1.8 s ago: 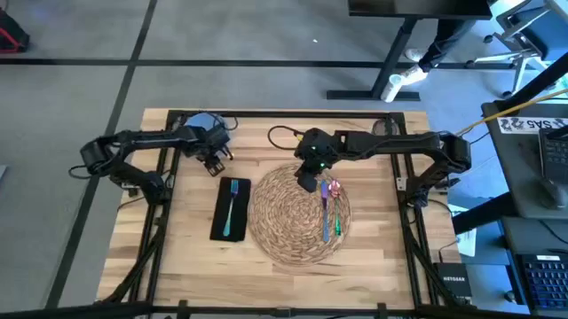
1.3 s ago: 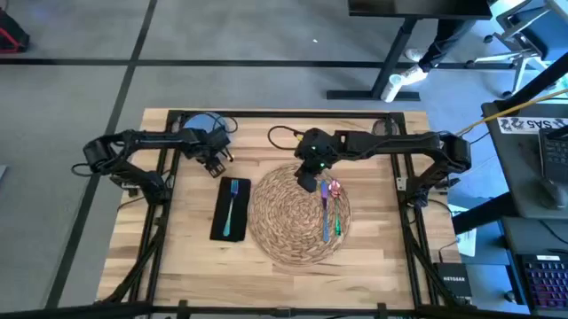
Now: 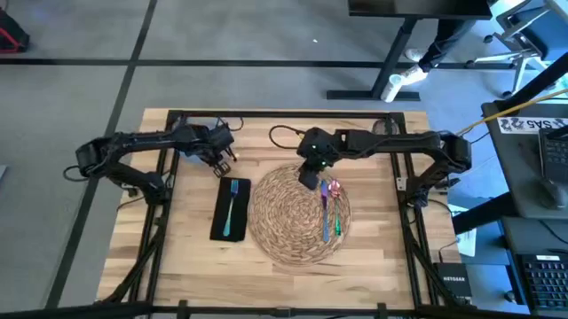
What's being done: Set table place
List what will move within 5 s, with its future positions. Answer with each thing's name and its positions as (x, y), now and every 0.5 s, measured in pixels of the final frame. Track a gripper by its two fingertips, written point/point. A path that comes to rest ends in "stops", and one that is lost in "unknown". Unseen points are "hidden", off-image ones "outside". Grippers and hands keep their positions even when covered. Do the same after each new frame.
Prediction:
blue plate: (201, 141) (220, 143) (238, 144) (254, 153) (269, 160) (272, 175) (286, 186) (292, 191) stops
left gripper: (205, 159)/(208, 157) (217, 160)/(219, 159) (228, 162)/(231, 161) (243, 172)/(246, 171) (259, 178)/(262, 177) (262, 192)/(264, 191) (274, 203)/(277, 202) (282, 208)/(284, 207) (282, 210)/(284, 209) stops
right gripper: (311, 166)/(328, 173) (323, 153)/(338, 161) (334, 141)/(348, 150) (335, 152)/(345, 161) (339, 150)/(344, 159) (341, 150)/(345, 158) (344, 149)/(348, 158) stops

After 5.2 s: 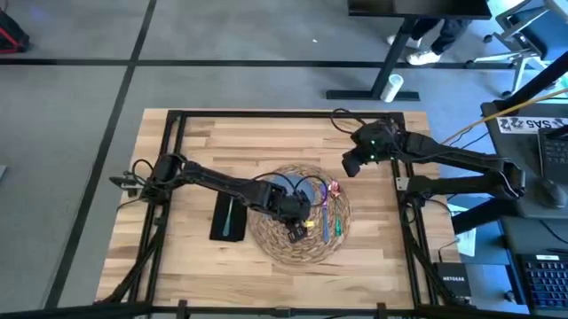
blue plate: (291, 195) (295, 198) (296, 204) (295, 206) (295, 207) stops
left gripper: (285, 214)/(288, 214) (287, 217)/(289, 216) (287, 222)/(289, 221) (285, 224)/(291, 221) (280, 226)/(296, 218) (280, 229)/(298, 219) (285, 225)/(303, 214) (287, 211)/(306, 201) (287, 201)/(307, 192) stops
right gripper: (344, 152)/(350, 161) (344, 152)/(350, 161) (345, 154)/(351, 163) (345, 155)/(351, 164) (345, 155)/(351, 164) (345, 155)/(351, 164) (345, 155)/(351, 164) (352, 148)/(363, 159) (362, 143)/(378, 155) (371, 136)/(388, 149) (372, 131)/(390, 144)

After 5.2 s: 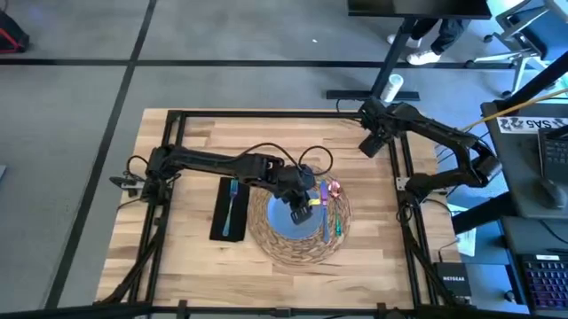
smoky gray drinking glass: hidden (382, 134) (378, 135) (365, 141) (353, 150) (350, 153) (346, 156) (344, 158) stops
left gripper: (283, 200)/(304, 191) (279, 193)/(299, 185) (275, 188)/(295, 180) (275, 188)/(296, 180) (275, 188)/(295, 180) (274, 189)/(294, 181) (273, 190)/(293, 182) (272, 191)/(293, 183) (272, 191)/(293, 183) (270, 188)/(289, 180) (263, 183)/(279, 172)
right gripper: (372, 130)/(390, 143) (372, 132)/(388, 144) (368, 133)/(384, 144) (356, 140)/(372, 151) (344, 150)/(360, 160) (341, 153)/(357, 162) (337, 156)/(354, 165) (334, 157)/(353, 166) (331, 155)/(353, 165) (329, 154)/(351, 165) (327, 155)/(345, 167)

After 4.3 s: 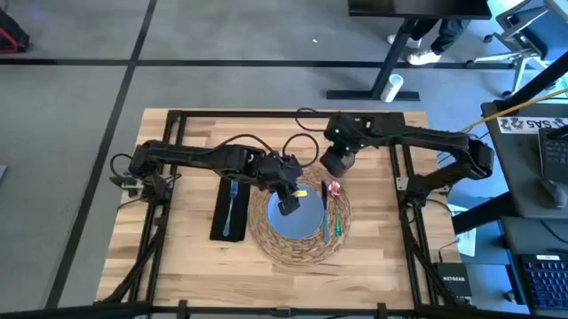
left gripper: (272, 191)/(293, 183) (265, 185)/(283, 175) (258, 179)/(274, 168) (252, 179)/(264, 168) (246, 182)/(253, 174) (240, 186)/(243, 180) (234, 186)/(235, 182) (231, 183)/(231, 180) (230, 177)/(230, 175) (228, 173)/(228, 171) (226, 167)/(226, 165)
right gripper: (329, 153)/(353, 164) (327, 155)/(348, 166) (326, 156)/(342, 168) (328, 161)/(340, 171) (334, 169)/(341, 175) (339, 176)/(342, 180) (339, 180)/(340, 183) (339, 177)/(340, 179) (345, 169)/(345, 172) (350, 169)/(350, 172) (351, 169)/(351, 172)

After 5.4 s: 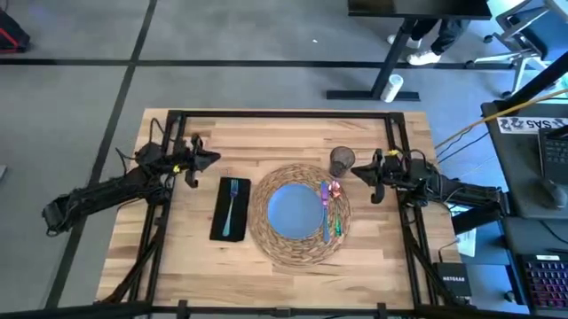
left gripper: (221, 157)/(220, 154) (208, 144)/(207, 142) (212, 156)/(212, 154) (216, 172)/(216, 169) stops

